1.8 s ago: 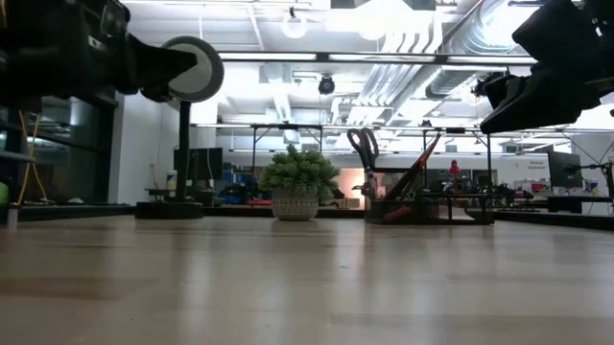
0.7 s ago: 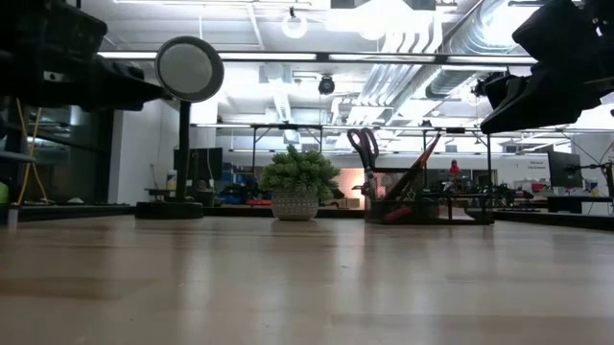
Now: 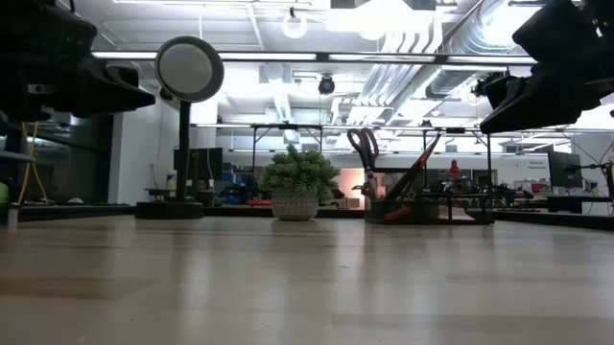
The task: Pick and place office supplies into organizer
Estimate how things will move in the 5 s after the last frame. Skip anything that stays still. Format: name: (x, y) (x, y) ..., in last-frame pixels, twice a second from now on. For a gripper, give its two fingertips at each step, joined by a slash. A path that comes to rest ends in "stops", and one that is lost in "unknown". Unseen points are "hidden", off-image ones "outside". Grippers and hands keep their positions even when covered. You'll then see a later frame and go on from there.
robot's right gripper: (480, 129)/(480, 129) (480, 133)/(480, 133) (485, 98)/(485, 98) (483, 61)/(483, 61) (508, 32)/(508, 32) (510, 40)/(510, 40) (497, 74)/(497, 74) stops

